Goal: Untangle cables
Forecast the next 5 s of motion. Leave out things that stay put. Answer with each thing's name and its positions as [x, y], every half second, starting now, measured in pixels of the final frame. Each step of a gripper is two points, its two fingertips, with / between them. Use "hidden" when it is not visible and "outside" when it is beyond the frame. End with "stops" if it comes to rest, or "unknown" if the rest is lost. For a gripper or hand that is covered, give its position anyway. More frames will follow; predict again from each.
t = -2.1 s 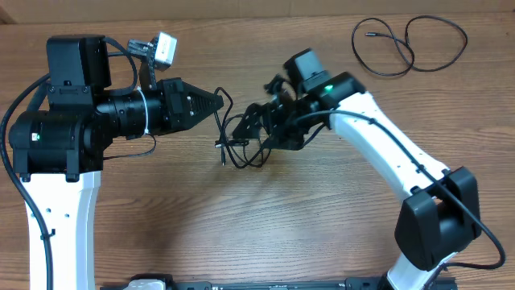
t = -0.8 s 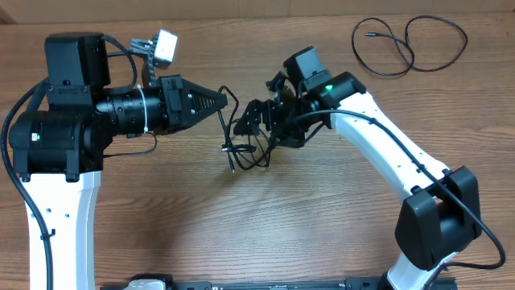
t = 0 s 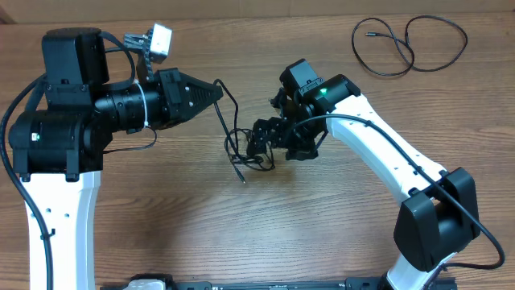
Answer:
black cable with dark plugs: [237, 135] [220, 130] [219, 136] [208, 154] [195, 165] [192, 163] [192, 155] [198, 133] [201, 119] stops
coiled black cable with silver plugs: [252, 151] [231, 139] [226, 137] [225, 144] [226, 150] stops
robot's left gripper: [218, 90]/[218, 89] [196, 88]/[197, 88] [199, 93]/[199, 93] [200, 127]/[200, 127] [163, 162]/[171, 158] [159, 169]/[196, 153] [158, 150]/[196, 133] [180, 117]/[214, 103] [159, 151]/[197, 137] [180, 149]/[201, 143] [184, 149]/[202, 147]
robot's right gripper: [252, 154]/[286, 157] [263, 154]/[299, 154] [245, 146]/[278, 149] [251, 140]/[285, 145] [266, 130]/[301, 138] [267, 130]/[301, 137] [267, 130]/[301, 138] [266, 130]/[300, 138] [265, 128]/[299, 135] [261, 131]/[296, 137] [257, 131]/[291, 137]

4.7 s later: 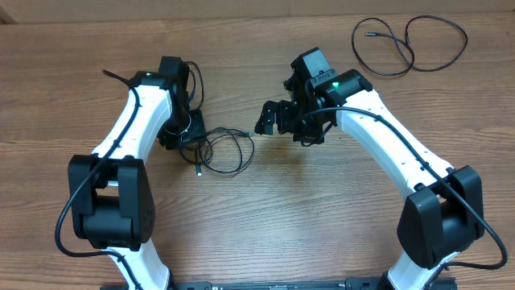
black cable with dark plugs: [200, 121] [200, 121] [199, 122] [198, 123] [196, 111] [208, 93] [219, 94] [230, 90] [223, 118] [220, 125] [220, 125]
coiled black cable with silver plugs: [225, 152] [225, 152] [224, 153] [223, 155] [227, 141] [236, 123] [252, 122] [275, 120] [290, 142] [293, 147] [293, 147]
robot's left gripper: [183, 146]/[201, 142] [188, 148]/[205, 147] [192, 145]/[204, 145] [194, 147]/[200, 147] [209, 124]/[209, 124] [225, 86]/[225, 86] [233, 83]/[234, 83] [235, 65]/[235, 65] [185, 61]/[185, 61] [200, 85]/[200, 85] [222, 120]/[243, 118]
robot's right gripper: [258, 132]/[293, 138] [257, 131]/[291, 137] [257, 131]/[291, 137] [257, 131]/[291, 137] [257, 132]/[291, 137] [256, 131]/[291, 137] [255, 132]/[289, 138] [280, 139]/[318, 142] [300, 132]/[339, 138] [288, 127]/[325, 135] [295, 122]/[331, 133]

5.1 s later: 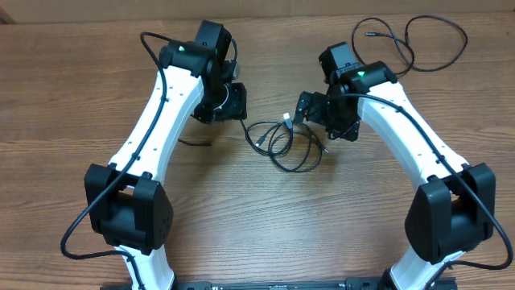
black cable with dark plugs: [220, 125] [220, 125] [220, 125] [221, 125] [223, 126] [232, 134] [239, 144] [229, 150] [220, 154] [223, 164] [229, 157]
coiled black cable with silver plugs: [293, 147] [293, 147] [293, 147] [293, 146] [292, 143] [292, 130] [289, 116] [264, 106] [247, 114] [253, 133] [272, 133]
robot's left gripper: [225, 116]/[245, 114] [241, 115]/[264, 119] [243, 115]/[263, 122] [244, 122]/[264, 131] [250, 125]/[251, 126] [258, 103]/[258, 103] [256, 96]/[256, 96] [229, 84]/[230, 84] [223, 102]/[223, 102] [247, 114]/[247, 114] [256, 108]/[256, 108]
robot's right gripper: [298, 121]/[334, 133] [298, 121]/[334, 133] [298, 121]/[334, 133] [298, 121]/[334, 133] [298, 121]/[334, 133] [297, 119]/[333, 131] [291, 123]/[327, 134] [292, 125]/[328, 136] [277, 120]/[310, 131] [276, 117]/[306, 129] [275, 130]/[310, 138]

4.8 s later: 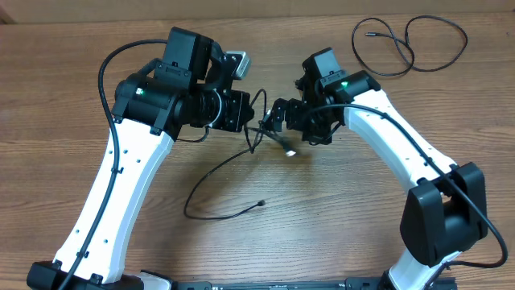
black cable with dark plugs: [229, 161] [228, 151] [227, 141] [209, 136] [183, 138] [178, 136] [185, 141] [191, 147] [185, 146] [177, 146] [174, 146]
coiled black cable with silver plugs: [270, 135] [275, 128] [281, 121] [280, 129] [262, 152] [255, 162] stops
robot's left gripper: [251, 113]/[251, 113] [256, 98]/[256, 98] [241, 93]/[241, 93] [142, 105]/[142, 105] [80, 126]/[80, 126] [97, 122]/[98, 121] [149, 114]/[150, 114] [142, 122]/[144, 121] [132, 134]/[170, 124] [134, 124]/[174, 112] [181, 128]/[215, 124]
robot's right gripper: [269, 129]/[303, 137] [277, 130]/[312, 139] [287, 136]/[324, 143] [295, 133]/[332, 141] [297, 133]/[334, 141] [293, 130]/[330, 138] [277, 129]/[313, 136] stops

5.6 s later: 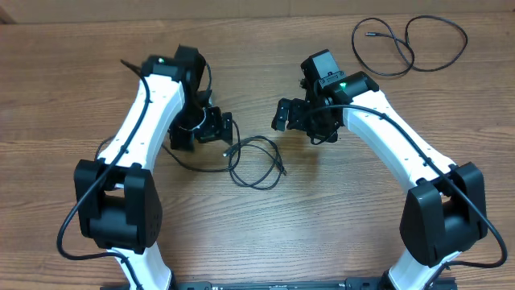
robot's left gripper: [194, 150]/[230, 143] [195, 171]/[228, 153] [195, 183]/[222, 161] [192, 182]/[213, 159] [193, 182]/[209, 163] [194, 181]/[207, 165] [194, 181]/[206, 166] [200, 173]/[202, 170] [201, 171]/[202, 171] [202, 166]/[202, 165] [201, 155]/[202, 155]
robot's right gripper: [275, 127]/[311, 134] [276, 127]/[311, 134] [276, 127]/[312, 135] [276, 127]/[312, 135] [276, 126]/[311, 133] [276, 125]/[311, 133] [276, 127]/[311, 134] [277, 128]/[312, 136] [277, 129]/[312, 137] [268, 146]/[306, 148] [272, 161]/[309, 161]

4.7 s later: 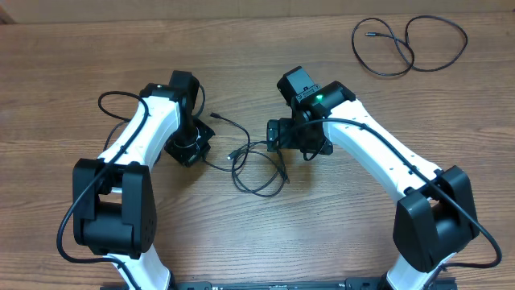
black cable with dark plugs: [177, 145] [178, 143] [184, 142] [187, 139] [179, 133] [193, 124] [206, 120] [189, 123] [172, 124] [155, 126] [152, 129]
coiled black cable with silver plugs: [259, 168] [259, 168] [260, 167] [263, 167] [265, 166] [262, 162] [265, 159] [265, 159] [266, 159] [268, 160] [271, 162]
robot's left gripper: [202, 158]/[202, 158] [201, 155]/[202, 155] [204, 154]/[205, 154] [198, 134]/[198, 133] [188, 126]/[188, 126] [200, 108]/[200, 108] [208, 102]/[208, 102] [171, 100]/[171, 100] [158, 101]/[158, 101] [130, 101]/[130, 101] [123, 100]/[123, 100]
robot's right gripper: [272, 148]/[310, 149] [271, 166]/[307, 167] [270, 168]/[305, 170] [276, 165]/[312, 169] [278, 164]/[314, 168] [273, 163]/[309, 167] [279, 167]/[315, 169] [284, 164]/[320, 167] [285, 163]/[321, 167] [288, 161]/[324, 166] [287, 160]/[323, 165]

